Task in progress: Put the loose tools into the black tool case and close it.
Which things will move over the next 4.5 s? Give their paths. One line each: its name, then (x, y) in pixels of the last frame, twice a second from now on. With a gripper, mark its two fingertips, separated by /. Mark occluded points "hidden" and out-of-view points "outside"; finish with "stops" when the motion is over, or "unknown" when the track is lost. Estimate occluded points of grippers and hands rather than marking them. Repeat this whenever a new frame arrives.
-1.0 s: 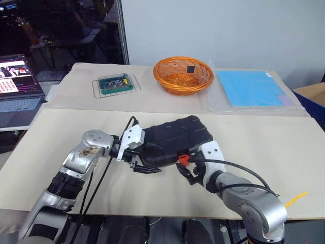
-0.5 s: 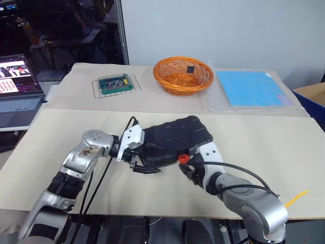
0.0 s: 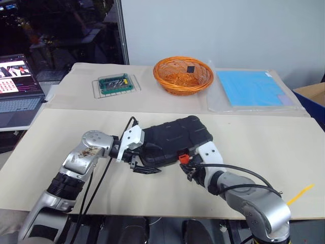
right gripper: (180, 164)/(182, 164) (178, 160)/(180, 160) (183, 165)/(192, 159) (184, 159)/(186, 158) (182, 148)/(184, 147) (181, 148)/(183, 146) (181, 148)/(184, 147) (180, 151)/(182, 150) (179, 155)/(181, 154) (185, 151)/(187, 150)

